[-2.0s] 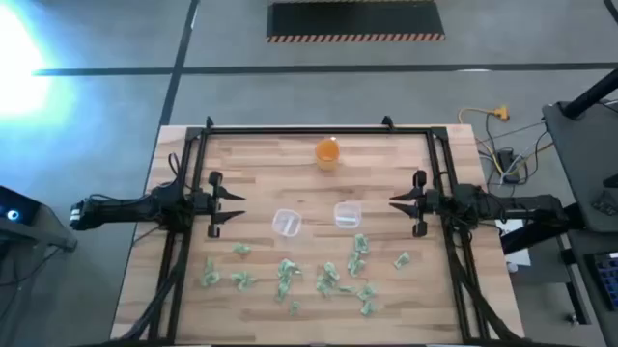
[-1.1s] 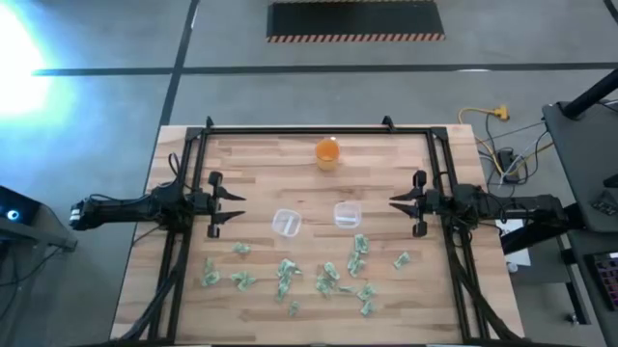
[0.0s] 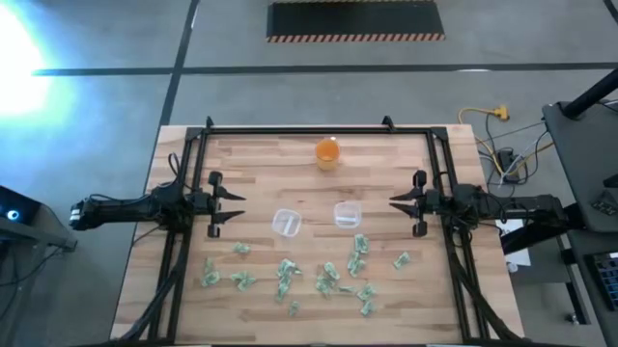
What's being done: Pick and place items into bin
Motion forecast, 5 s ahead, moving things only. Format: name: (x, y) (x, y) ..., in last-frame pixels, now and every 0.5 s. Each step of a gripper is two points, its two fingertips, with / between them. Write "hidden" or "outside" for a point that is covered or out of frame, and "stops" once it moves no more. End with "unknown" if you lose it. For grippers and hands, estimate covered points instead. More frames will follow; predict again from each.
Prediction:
robot's left gripper: (248, 202)/(247, 212) (248, 202)/(247, 213) (243, 193)/(242, 204) (237, 188)/(236, 199) (244, 179)/(244, 191) (258, 178)/(257, 190) (255, 188)/(254, 199) (251, 205)/(250, 214) (245, 220)/(246, 228) (242, 236)/(242, 243) (239, 240)/(240, 246)
robot's right gripper: (389, 203)/(389, 200) (392, 199)/(392, 196) (396, 195)/(396, 192) (406, 188)/(406, 185) (411, 185)/(411, 181) (412, 178)/(413, 174) (381, 183)/(381, 180) (368, 187)/(368, 184) stops

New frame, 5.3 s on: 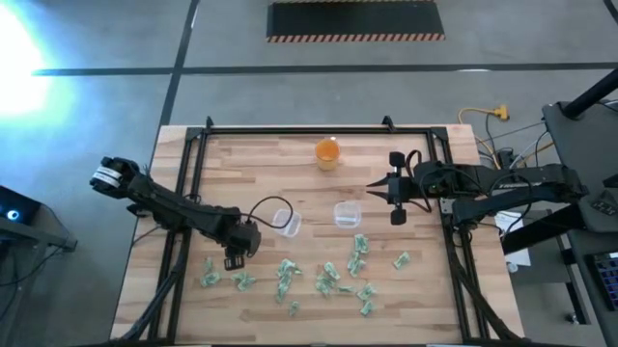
robot's left gripper: (238, 240)/(239, 247) (240, 240)/(240, 249) (241, 247)/(241, 253) (244, 250)/(244, 253) (245, 248)/(245, 249) (251, 240)/(251, 240) (276, 226)/(276, 226) (286, 219)/(286, 219) (286, 210)/(286, 217) (285, 203)/(286, 212) (285, 201)/(286, 210)
robot's right gripper: (368, 191)/(368, 188) (368, 191)/(368, 188) (368, 192)/(368, 189) (368, 194)/(368, 191) (367, 194)/(367, 190) (367, 194)/(367, 190) (367, 194)/(367, 191) (367, 194)/(367, 191) (368, 206)/(367, 202) (377, 233)/(377, 230) (393, 247)/(392, 244)

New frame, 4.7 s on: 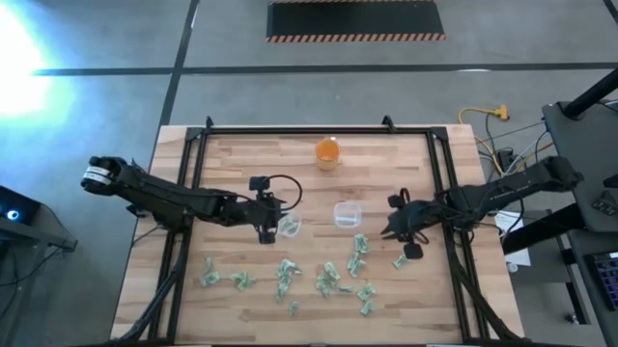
green wrapped candy: (402, 260) (402, 260) (402, 260) (402, 260) (400, 260) (399, 259) (389, 249) (366, 227) (352, 216) (348, 217) (347, 219)
robot's left gripper: (285, 202)/(286, 211) (285, 200)/(286, 209) (287, 200)/(288, 209) (287, 200)/(288, 209) (286, 200)/(288, 209) (286, 201)/(287, 210) (285, 201)/(287, 210) (284, 201)/(285, 210) (284, 201)/(285, 210) (284, 201)/(285, 210) (263, 219)/(263, 228)
robot's right gripper: (384, 239)/(383, 236) (398, 251)/(397, 248) (404, 260)/(403, 257) (404, 264)/(401, 256) (402, 263)/(401, 258) (401, 258)/(401, 257) (389, 253)/(389, 253) (363, 223)/(363, 223) (354, 212)/(354, 212) (349, 215)/(349, 213) (350, 215)/(350, 209)

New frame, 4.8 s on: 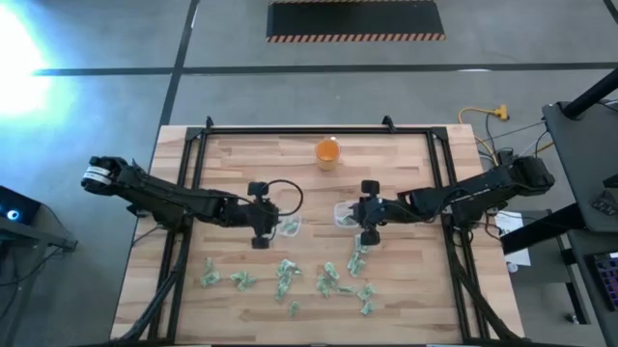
robot's left gripper: (279, 211)/(279, 220) (247, 239)/(248, 248) (217, 250)/(221, 258) (207, 254)/(213, 260) (204, 257)/(210, 264) (206, 259)/(212, 265) (204, 261)/(209, 267) (205, 264)/(206, 264) (220, 262)/(220, 262) (260, 227)/(260, 227) (286, 209)/(286, 209)

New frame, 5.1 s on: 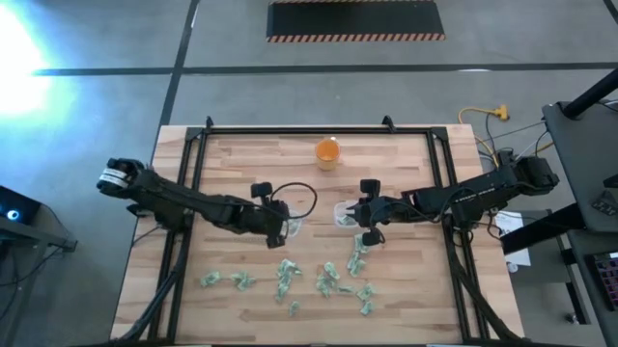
green wrapped candy: (364, 246) (364, 246) (364, 246) (364, 246) (364, 246) hidden hidden (378, 246) hidden hidden hidden
robot's right gripper: (348, 213)/(347, 210) (348, 213)/(347, 210) (348, 215)/(348, 212) (368, 242)/(367, 239) (365, 249)/(364, 246) (371, 247)/(371, 244) (378, 239)/(378, 236) (384, 245)/(382, 240) (384, 249)/(381, 240) (383, 247)/(382, 243) (382, 244)/(382, 244)

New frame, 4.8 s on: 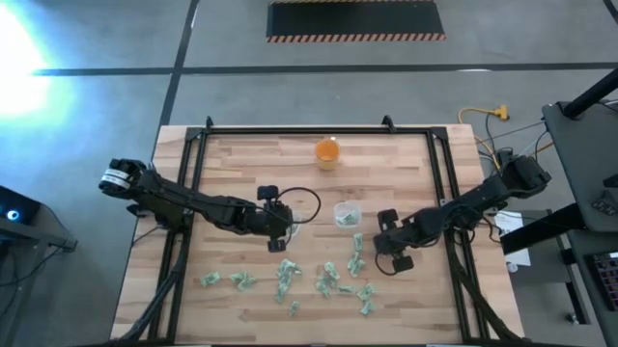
robot's left gripper: (290, 211)/(291, 220) (290, 211)/(292, 220) (291, 210)/(292, 220) (290, 211)/(292, 220) (291, 211)/(292, 220) (284, 215)/(285, 224) (255, 243)/(257, 252) (226, 264)/(230, 273) (208, 266)/(212, 274) (212, 271)/(214, 280) (214, 271)/(215, 280)
robot's right gripper: (382, 244)/(382, 244) (378, 242)/(378, 242) (356, 223)/(356, 223) (350, 214)/(350, 214) (347, 215)/(347, 212) (348, 216)/(348, 208) (350, 217)/(350, 210) stops

